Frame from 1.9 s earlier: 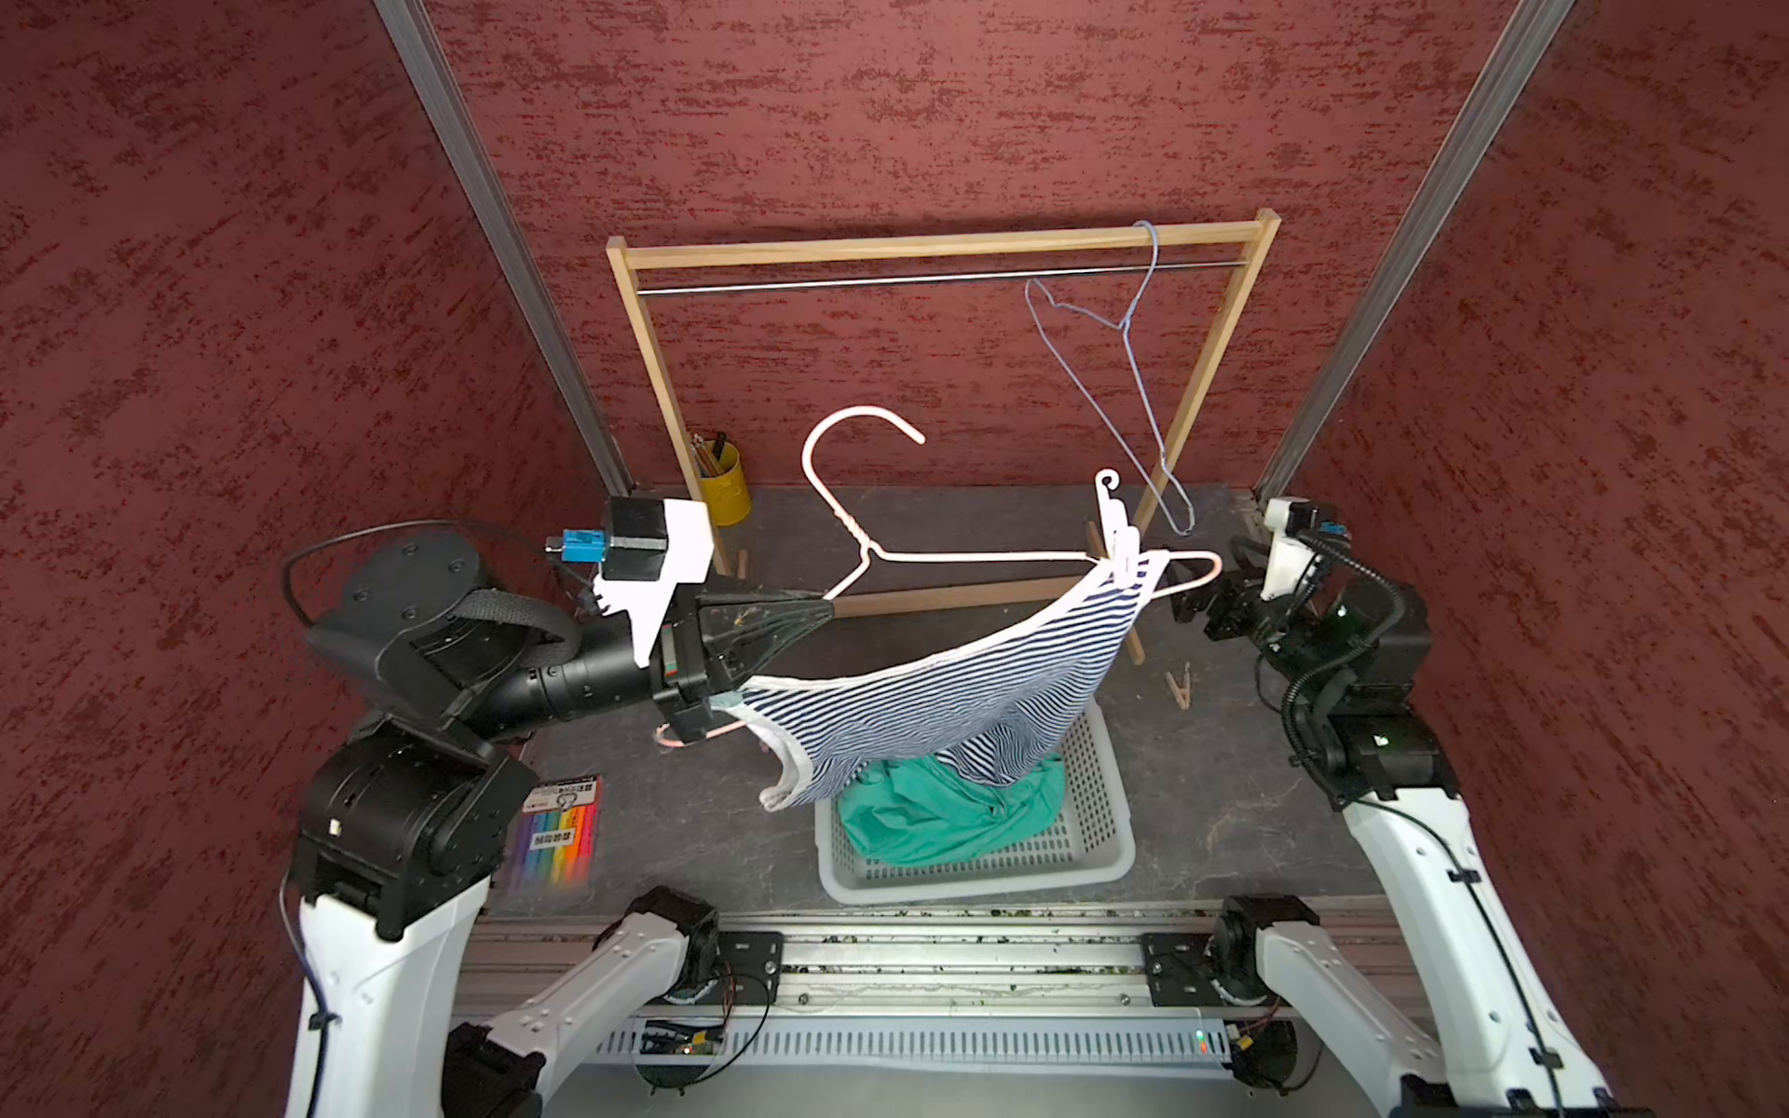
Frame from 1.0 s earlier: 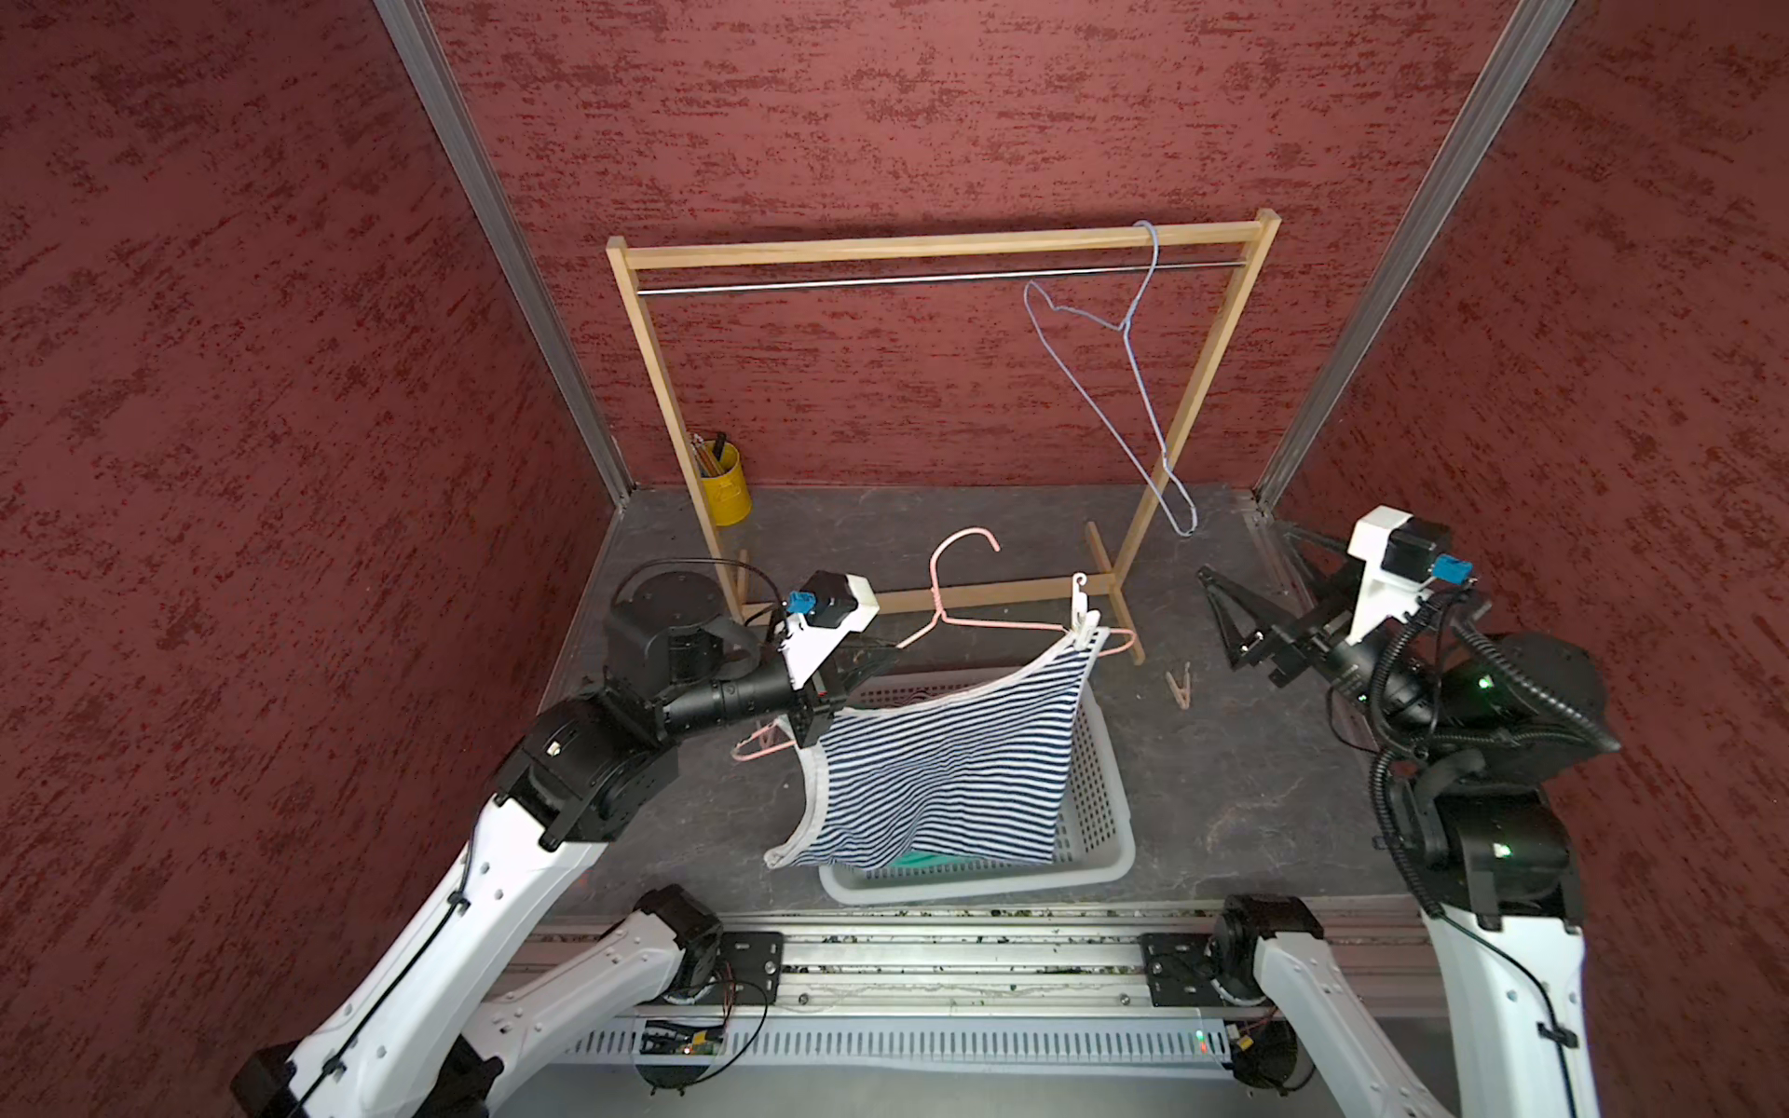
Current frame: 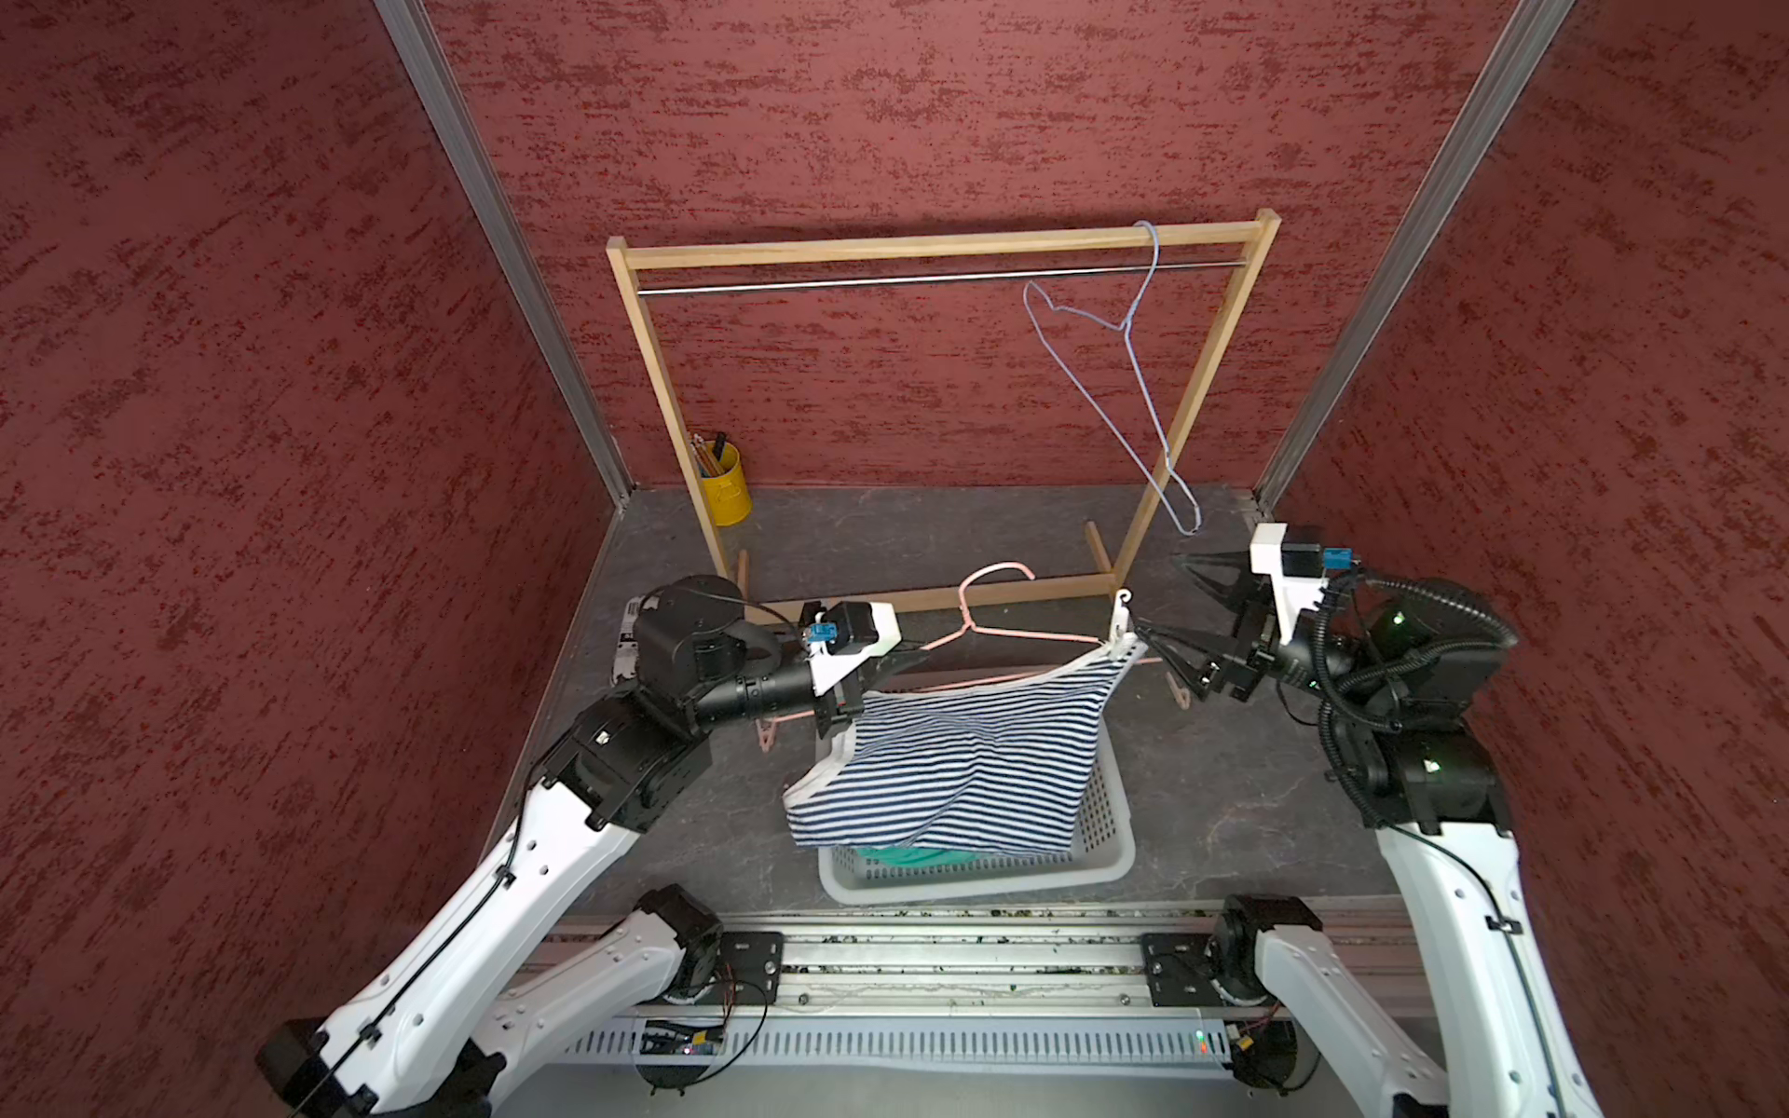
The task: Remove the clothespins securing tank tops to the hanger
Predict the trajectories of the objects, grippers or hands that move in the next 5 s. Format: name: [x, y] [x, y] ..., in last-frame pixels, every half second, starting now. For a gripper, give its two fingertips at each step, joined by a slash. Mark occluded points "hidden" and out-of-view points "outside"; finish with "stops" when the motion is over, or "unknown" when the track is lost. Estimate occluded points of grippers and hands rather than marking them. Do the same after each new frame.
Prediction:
pink hanger: [964, 651] [967, 643] [967, 639] [964, 632] [961, 635] [957, 637] [963, 631] [969, 628] [961, 624] stops
white clothespin: [1121, 623] [1118, 623] [1115, 616] [1115, 610] [1107, 620] [1107, 620] [1109, 629] [1116, 615] [1130, 589] [1160, 570] [1168, 588]
robot's right gripper: [1138, 624]/[1169, 560] [1127, 643]/[1142, 576] [1110, 639]/[1121, 579] [1099, 646]/[1103, 592] [1101, 647]/[1102, 605] [1100, 645]/[1101, 609] [1100, 642]/[1101, 623] [1101, 623]/[1105, 605] [1117, 580]/[1126, 566] [1144, 567]/[1158, 559] [1152, 582]/[1167, 578]

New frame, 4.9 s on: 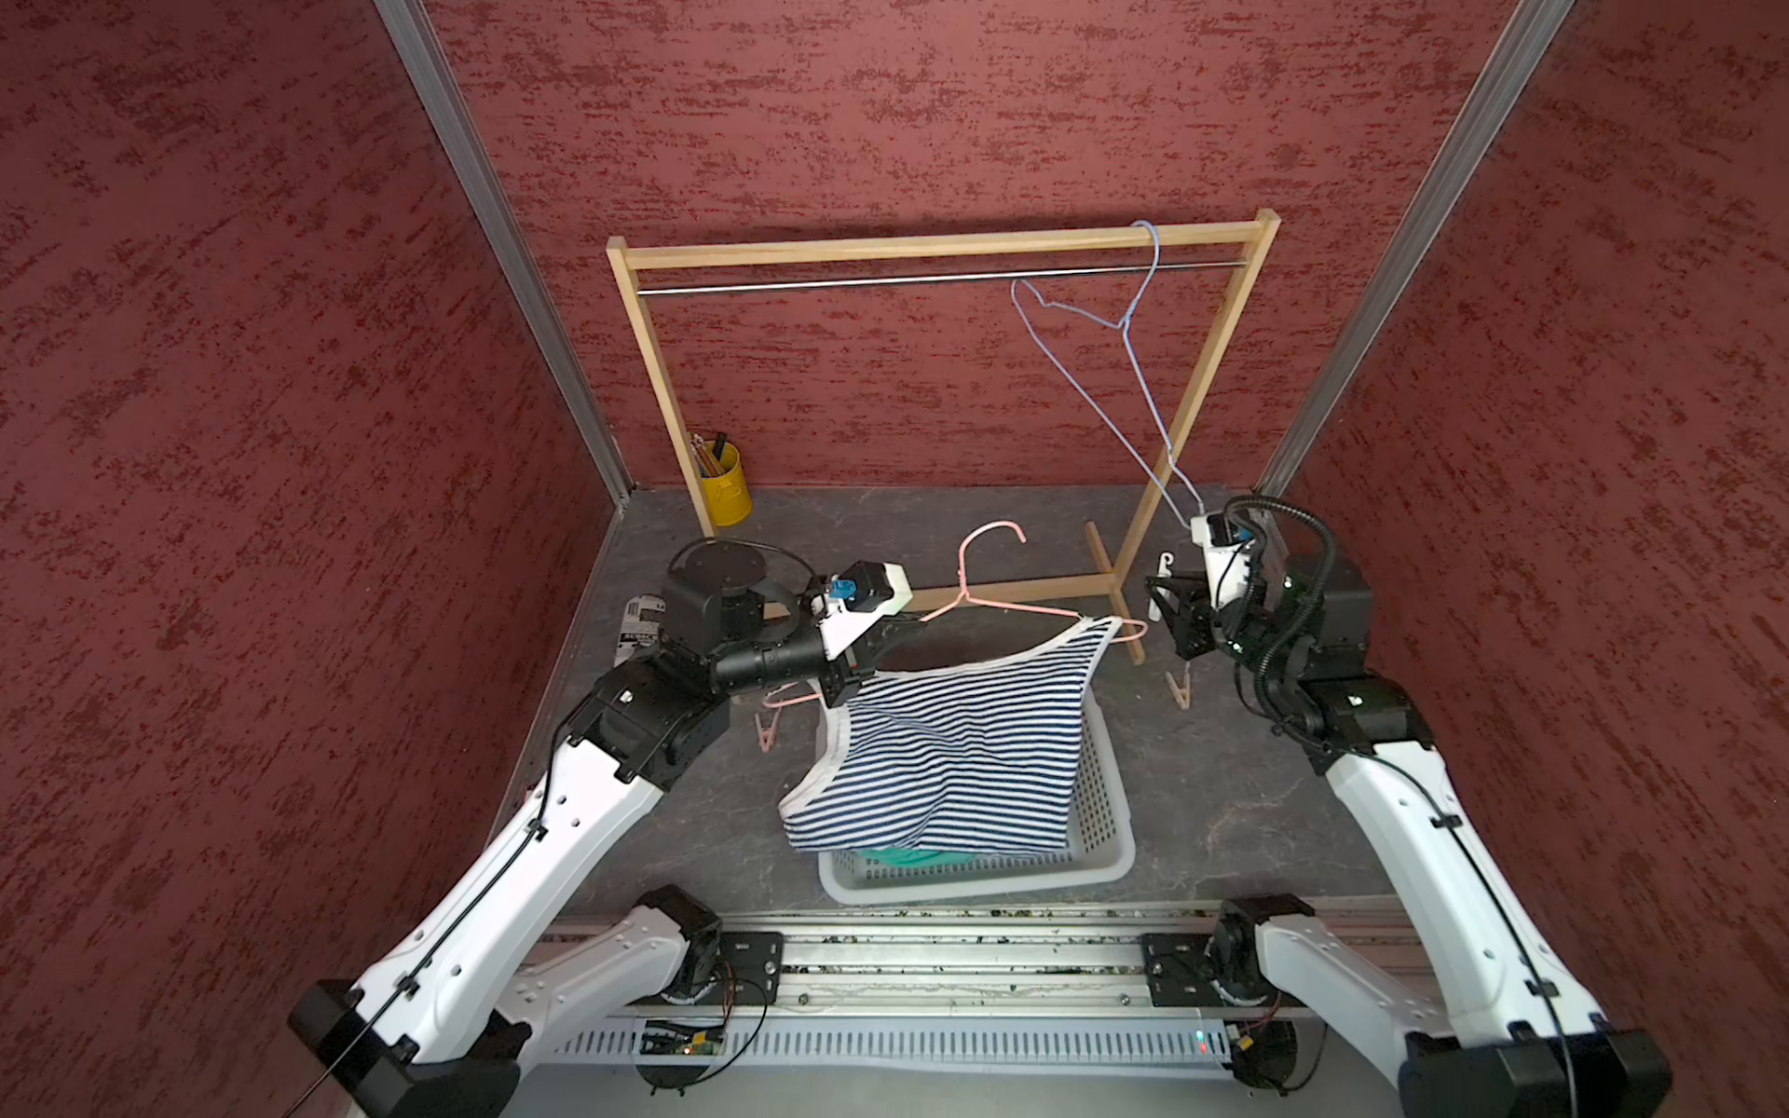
white clothespin: [1160, 587] [1202, 593] [1191, 659] [1166, 688] [1152, 707] stops
robot's right gripper: [1147, 581]/[1162, 576] [1188, 585]/[1205, 583] [1191, 630]/[1208, 632] [1161, 663]/[1177, 666] [1146, 686]/[1161, 690] [1150, 688]/[1165, 691] [1148, 690]/[1163, 693] [1144, 693]/[1167, 697] [1146, 678]/[1180, 684] [1158, 629]/[1214, 637] [1198, 606]/[1264, 614]

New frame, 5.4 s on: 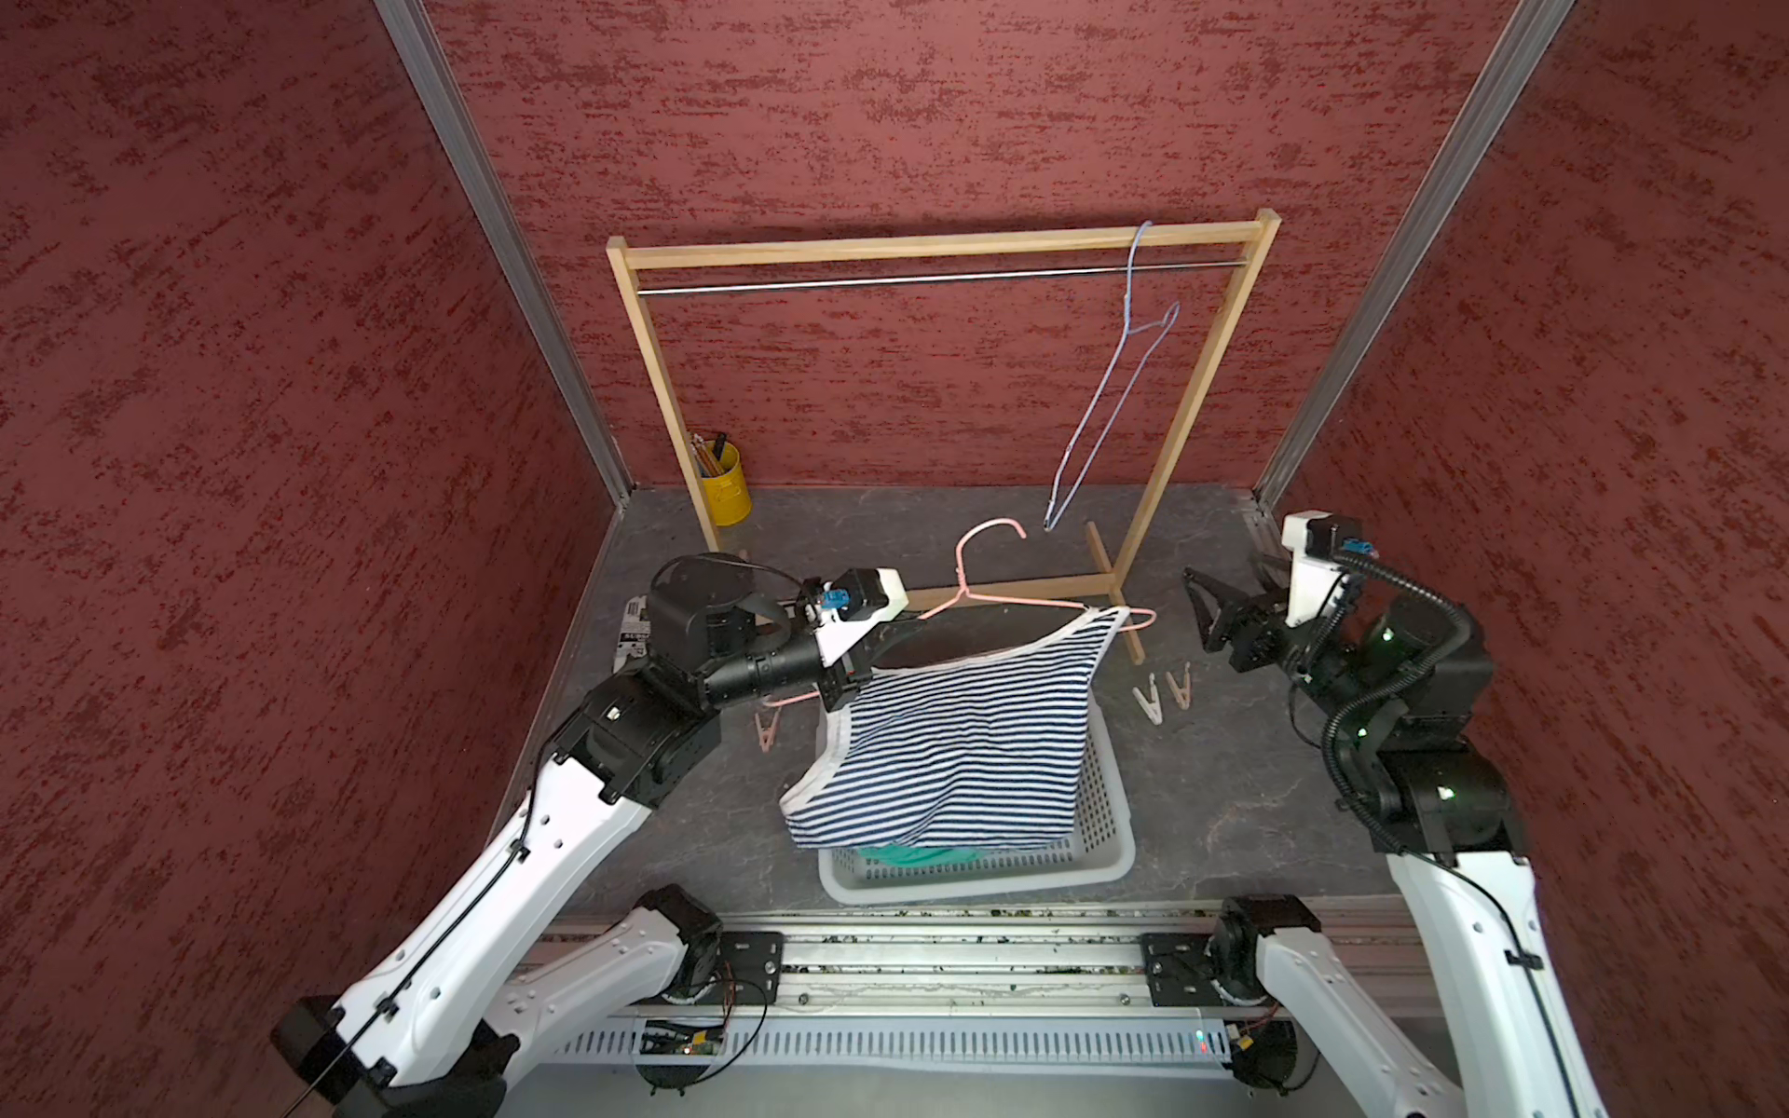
pink hanger: [962, 612] [978, 612] [1011, 603] [1022, 597] [1017, 595] [1029, 599] [1041, 609] [1023, 634] [1018, 645] stops
striped tank top: [962, 741] [967, 743] [982, 740] [986, 742] [976, 745] [980, 731] [992, 721] [994, 745] stops
mint green clothespin: hidden hidden hidden hidden hidden hidden [893, 565] [874, 614] [870, 631] stops
robot's left gripper: [921, 618]/[923, 623] [940, 619]/[941, 623] [979, 606]/[981, 611] [989, 600]/[990, 604] [980, 597]/[983, 603] [979, 564]/[1004, 645] [859, 516]/[905, 607] [843, 554]/[868, 646] [855, 572]/[871, 653] [861, 589]/[875, 672] [865, 602]/[874, 679]
robot's right gripper: [1187, 572]/[1249, 557] [1148, 623]/[1185, 580] [1114, 618]/[1143, 575] [1081, 600]/[1109, 569] [1078, 610]/[1095, 591] [1091, 612]/[1094, 608] [1100, 639]/[1102, 634] [1089, 656]/[1091, 651] stops

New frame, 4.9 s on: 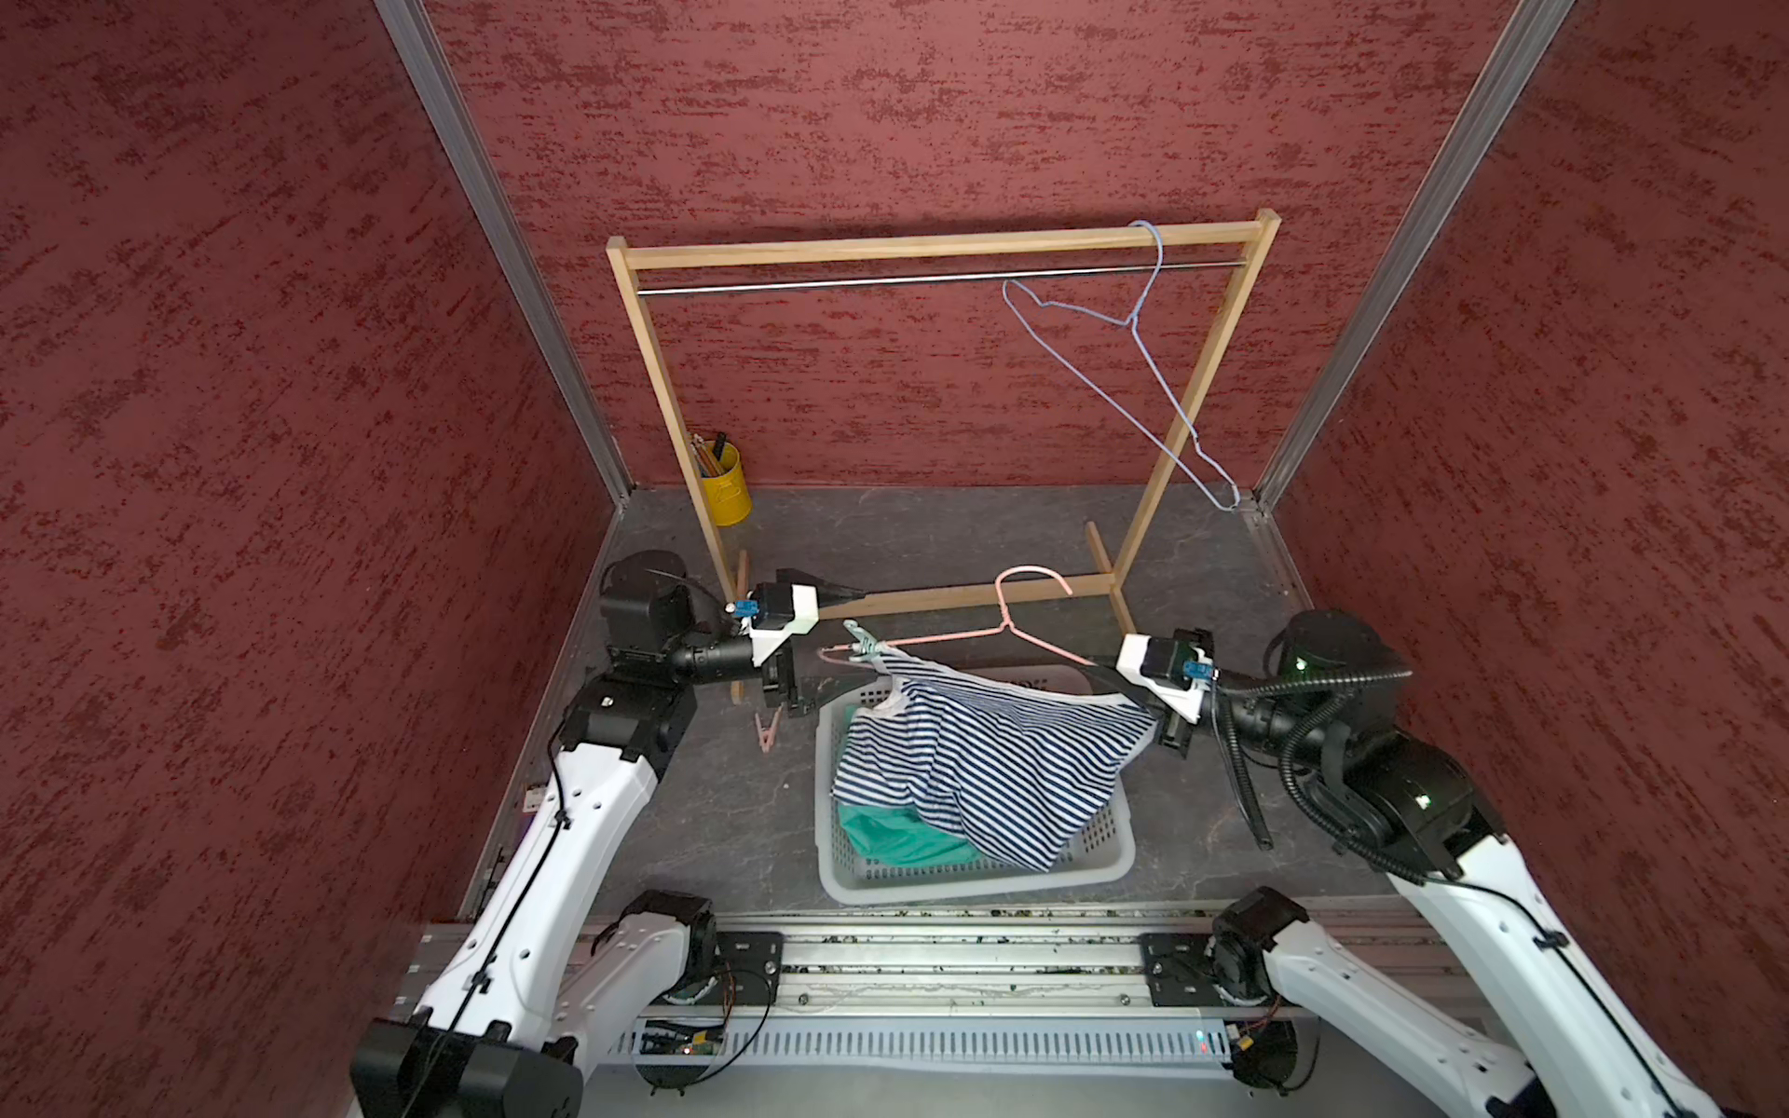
robot's left gripper: [865, 597]/[874, 675] [867, 605]/[876, 676] [866, 606]/[874, 662] [869, 610]/[875, 652] [873, 618]/[876, 644] [868, 589]/[878, 665] [877, 587]/[889, 668] [878, 588]/[892, 661] [882, 610]/[888, 638] [884, 616]/[886, 624] [880, 604]/[882, 612]

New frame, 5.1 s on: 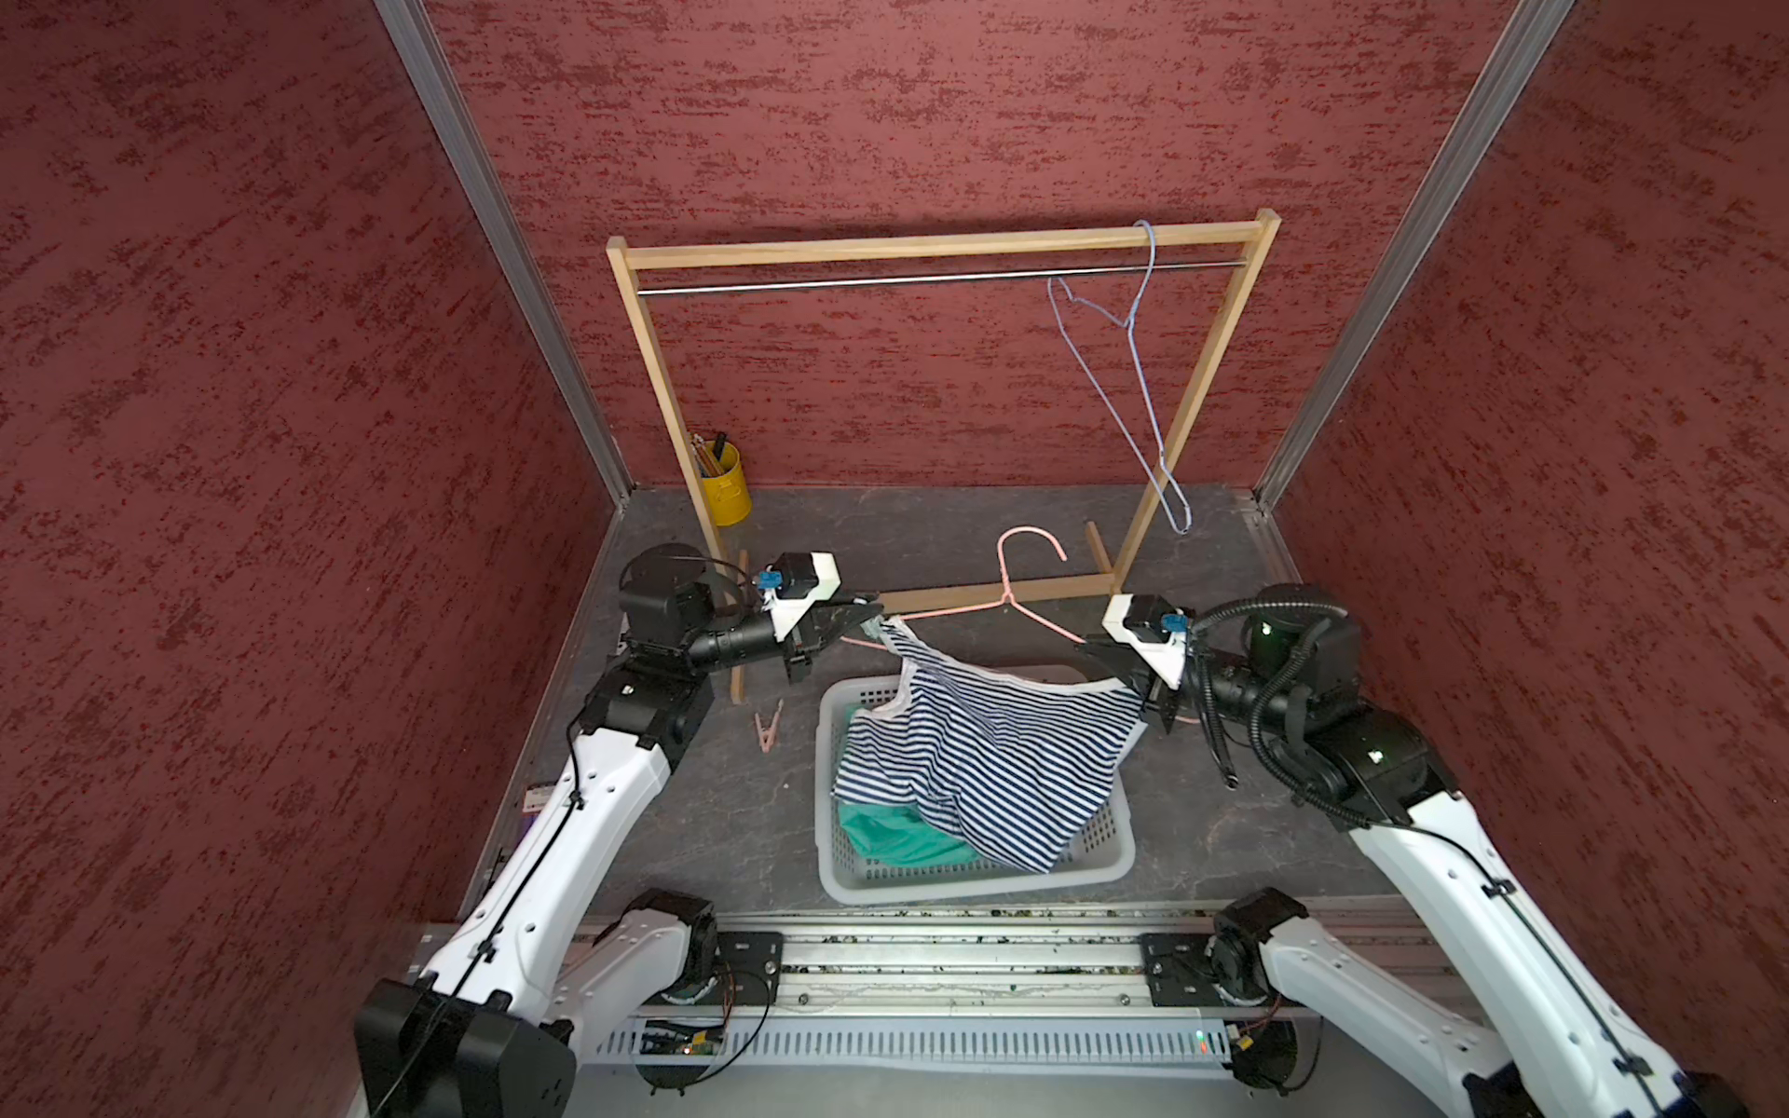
mint green clothespin: [878, 623] [845, 604] [816, 609] [796, 643] hidden hidden [791, 714] stops
robot's left gripper: [878, 598]/[880, 606] [851, 563]/[855, 569] [810, 569]/[816, 572] [774, 610]/[780, 610] [746, 649]/[751, 646] [760, 670]/[766, 667] [773, 690]/[779, 687] [778, 701]/[785, 699] [757, 710]/[814, 693] [737, 649]/[807, 627] [746, 624]/[816, 623]

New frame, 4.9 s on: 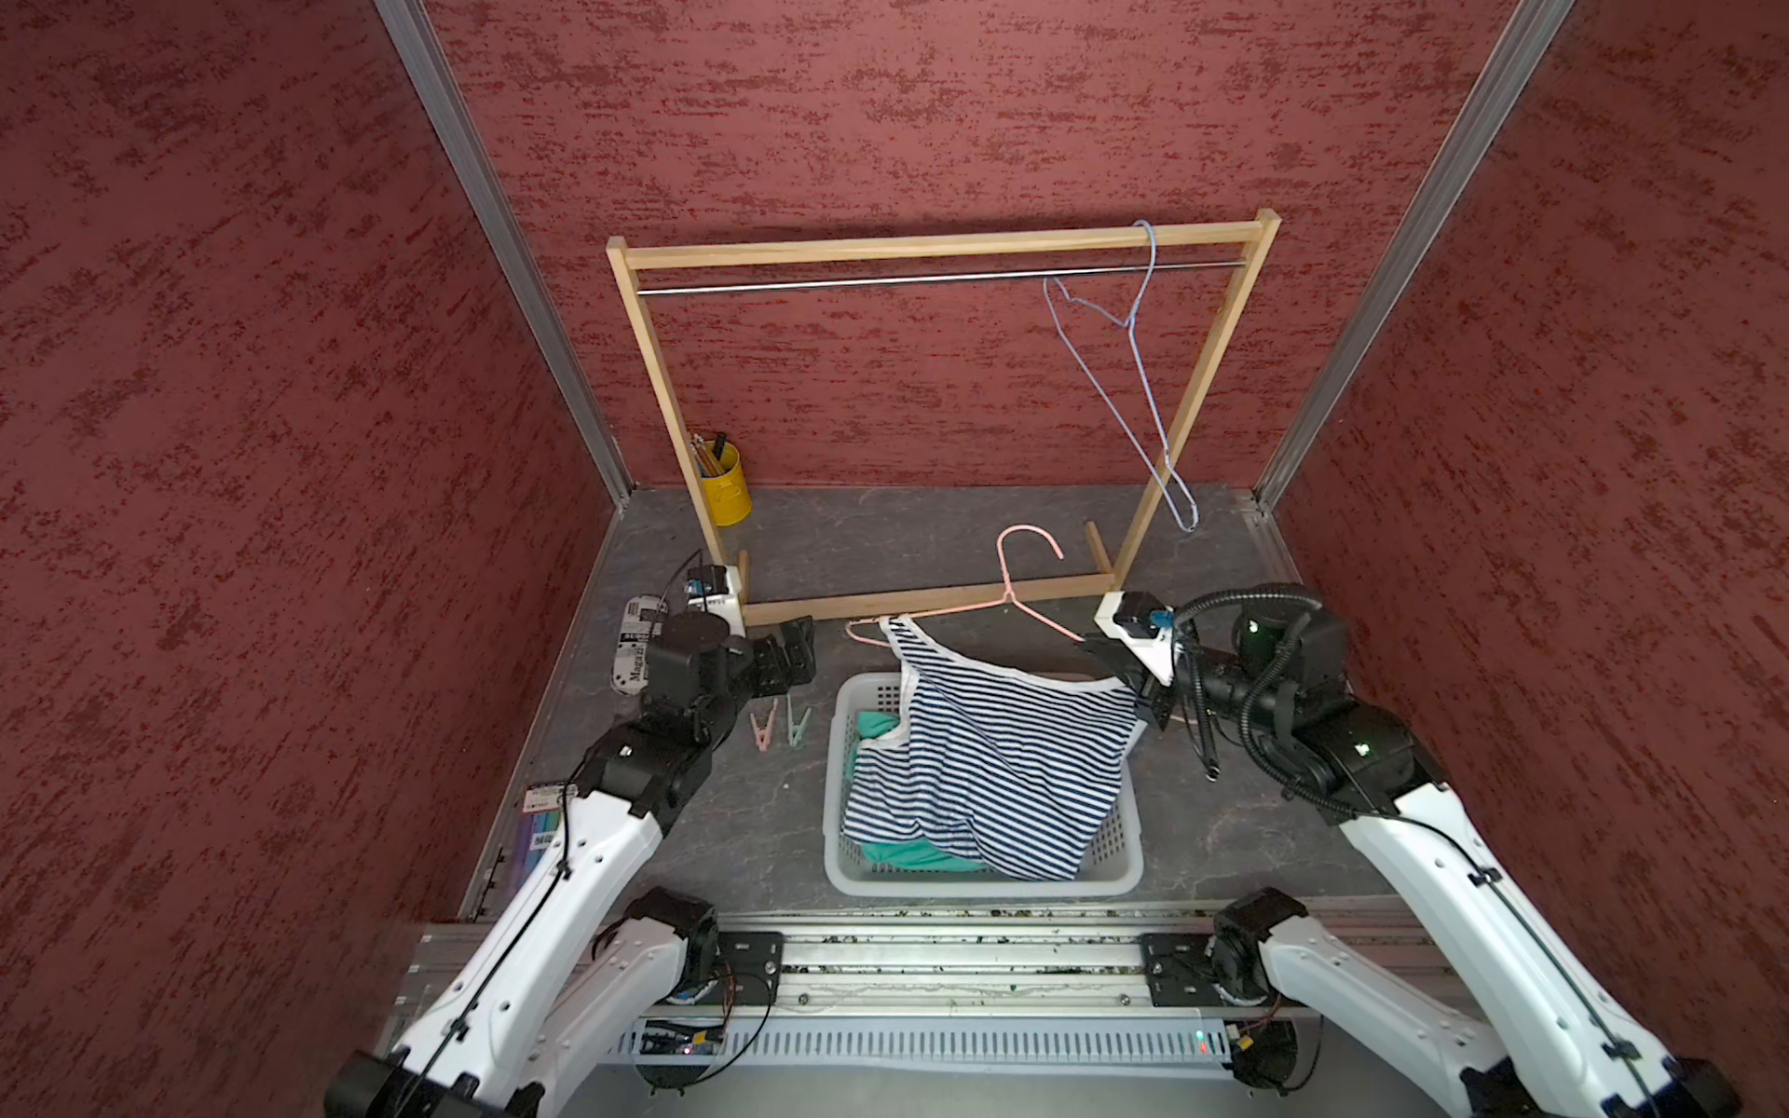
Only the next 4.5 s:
pink hanger: [1017, 623] [1004, 634] [991, 643] [974, 631] [952, 620] [937, 620] stops
striped tank top: [995, 757] [991, 766] [989, 776] [984, 768] [974, 749] [967, 739] stops
robot's left gripper: [740, 632]/[810, 622] [805, 588]/[864, 630] [889, 624]/[917, 681] [913, 660]/[914, 663] [887, 647]/[889, 651] stops
robot's right gripper: [1076, 644]/[1078, 640] [1066, 651]/[1067, 646] [1058, 657]/[1059, 653] [1058, 651]/[1059, 644] [1052, 663]/[1087, 576] [1056, 644]/[1105, 580] [1057, 600]/[1121, 569] [1037, 600]/[1107, 578] [1037, 588]/[1109, 573] [1046, 584]/[1119, 579]

